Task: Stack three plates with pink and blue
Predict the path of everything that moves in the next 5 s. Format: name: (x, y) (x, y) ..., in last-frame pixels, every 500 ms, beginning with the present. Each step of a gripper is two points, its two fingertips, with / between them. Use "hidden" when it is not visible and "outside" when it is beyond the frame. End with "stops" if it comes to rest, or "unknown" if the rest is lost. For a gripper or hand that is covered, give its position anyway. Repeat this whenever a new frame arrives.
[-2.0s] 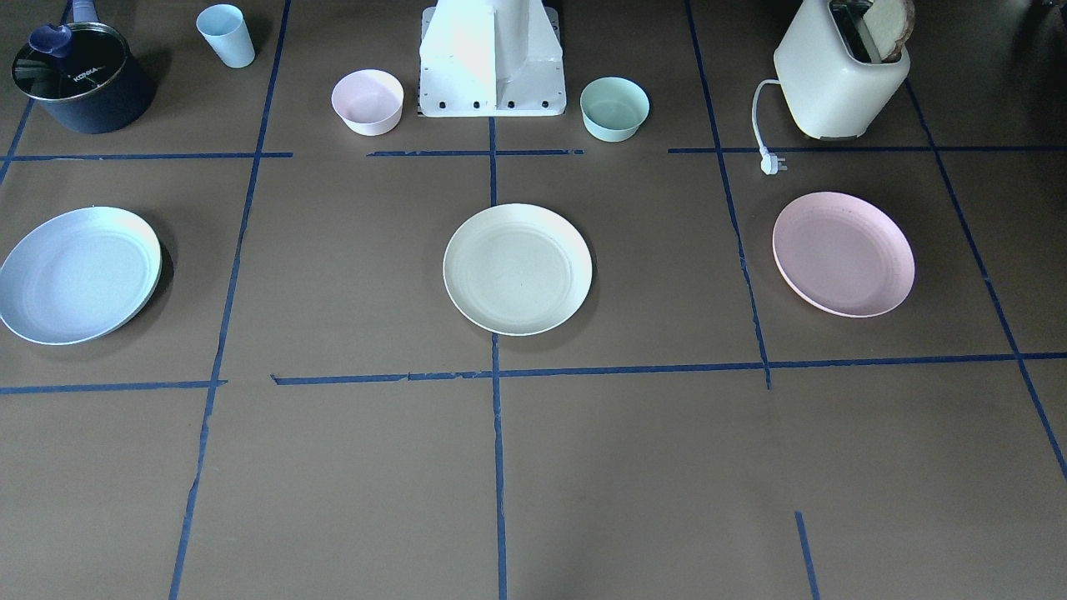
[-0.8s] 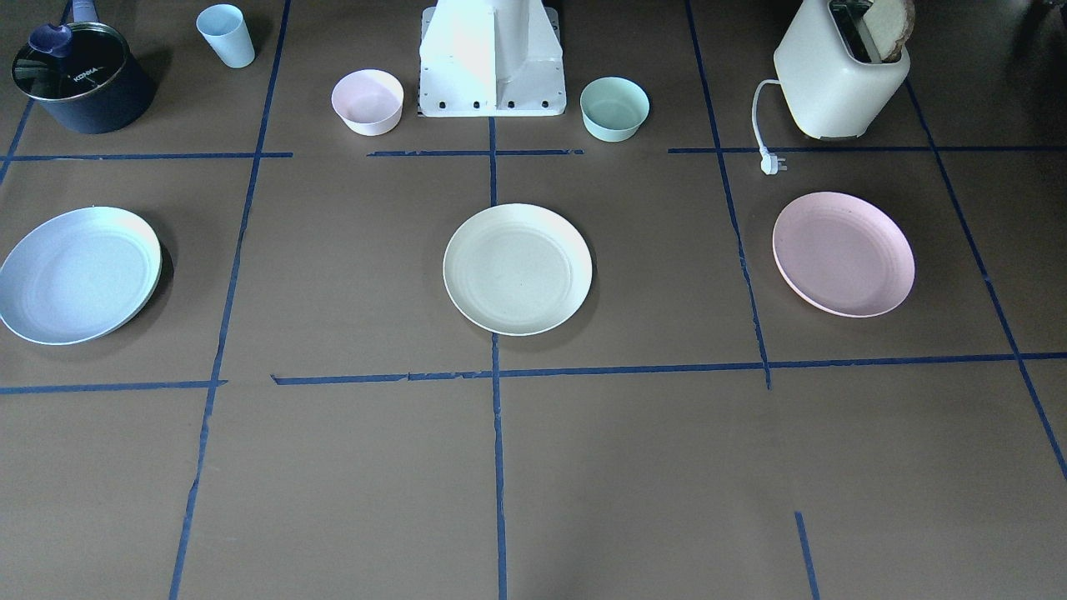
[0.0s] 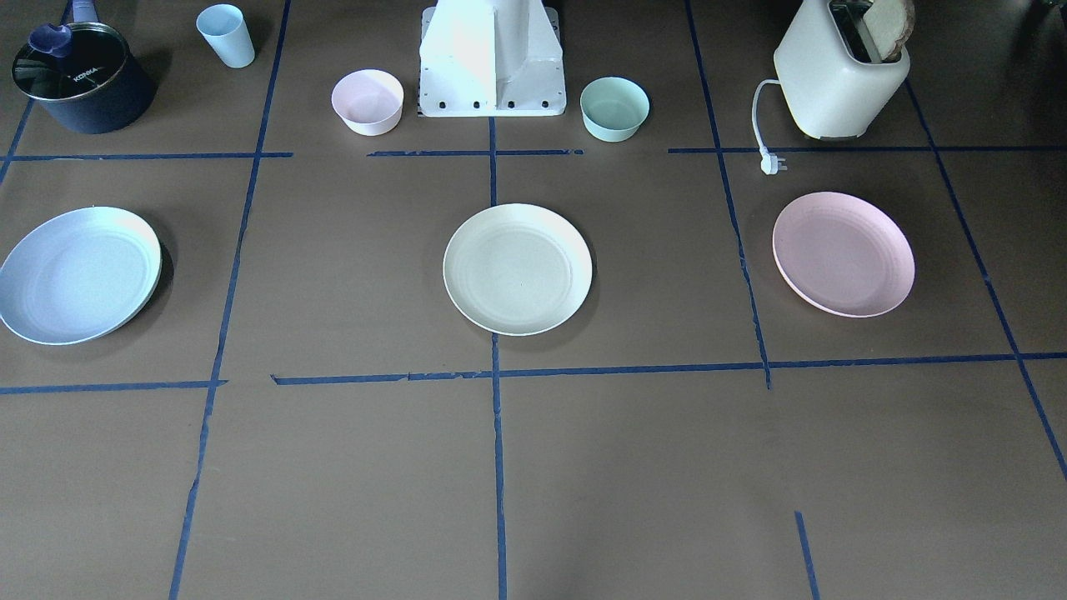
robot's left gripper: outside outside outside outside outside/(1040, 223) (1000, 237)/(953, 239) (952, 256)/(907, 260) (928, 257)/(883, 263) (918, 260)/(884, 265) (895, 260)/(891, 261) (904, 249)/(902, 249)

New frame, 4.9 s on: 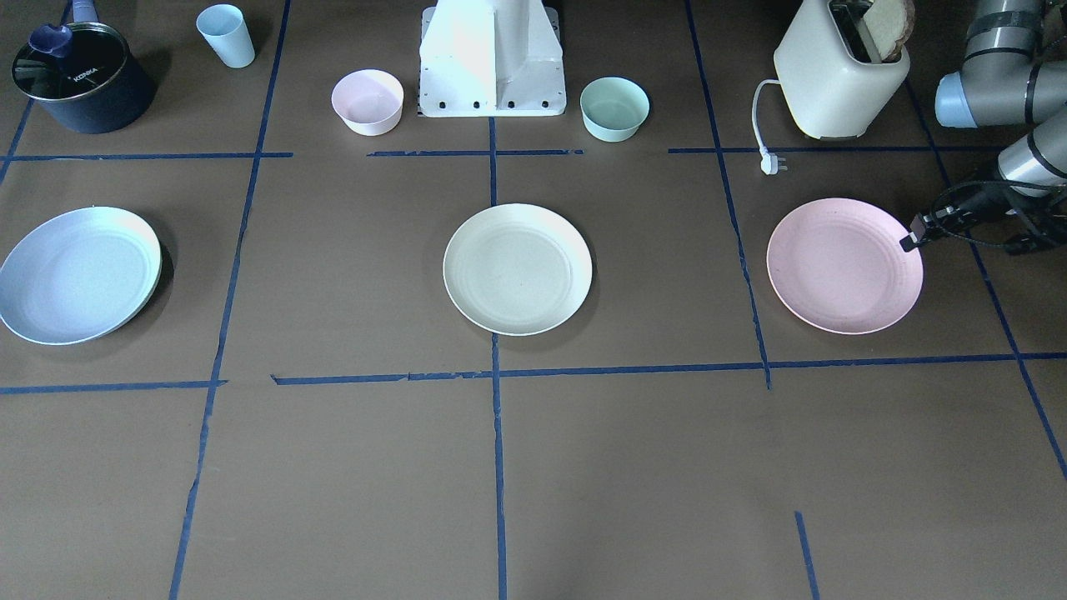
pink plate: (845, 267) (838, 271) (767, 267) (655, 257) (550, 249) (530, 258) (518, 264) stops
robot's left gripper: (903, 249)/(900, 249) (895, 255)/(892, 255) (827, 250)/(825, 251) (691, 239)/(689, 239) (602, 217)/(600, 218) (584, 220)/(582, 221) (596, 220)/(572, 227) (623, 221)/(580, 233) (657, 227)/(613, 238) (694, 230)/(650, 240) (779, 241)/(732, 247)
robot's right gripper: outside outside outside outside outside outside (4, 283)/outside (26, 281)/outside (32, 283)/outside (14, 287)/(8, 287) (13, 283)/(8, 284)

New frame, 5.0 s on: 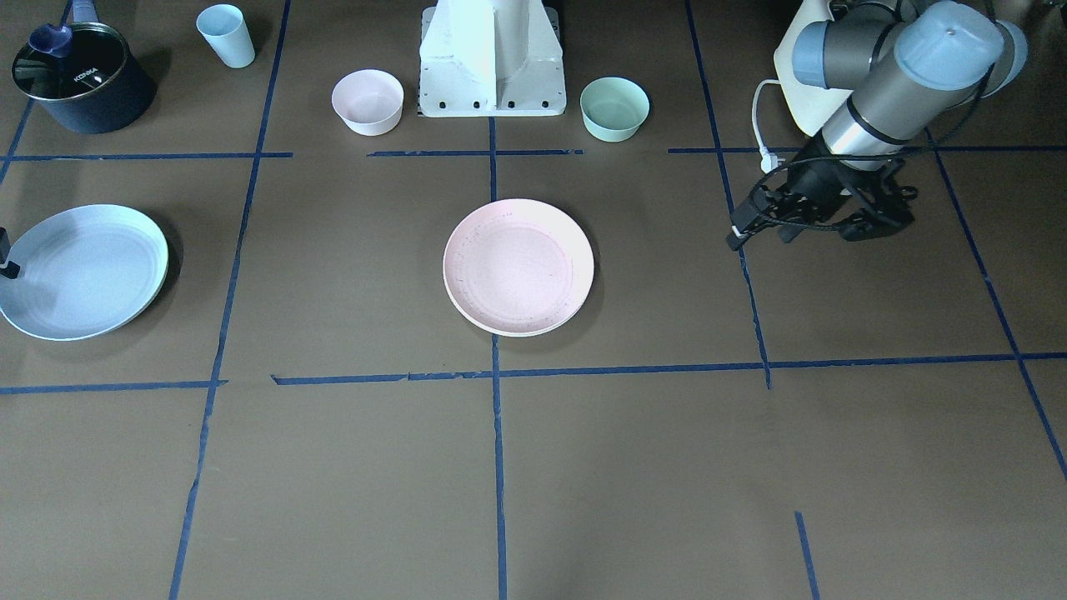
light blue plate: (82, 272) (95, 266) (203, 260) (323, 255) (436, 250) (469, 256) (501, 261) (516, 264) stops
robot's left gripper: (788, 241)/(740, 247) (912, 246)/(854, 244) (1032, 238)/(964, 231) outside/(1005, 225) outside/(1045, 228) outside/(1054, 228) outside/(1055, 227) outside/(1055, 227) outside outside outside
robot's right gripper: (13, 283)/(8, 283) (23, 272)/(20, 273) (89, 269)/(87, 270) (232, 270)/(229, 270) (357, 254)/(354, 254) (427, 244)/(424, 245) (440, 251)/(436, 252) (460, 244)/(413, 252) (375, 255)/(311, 263) (171, 270)/(97, 285) outside

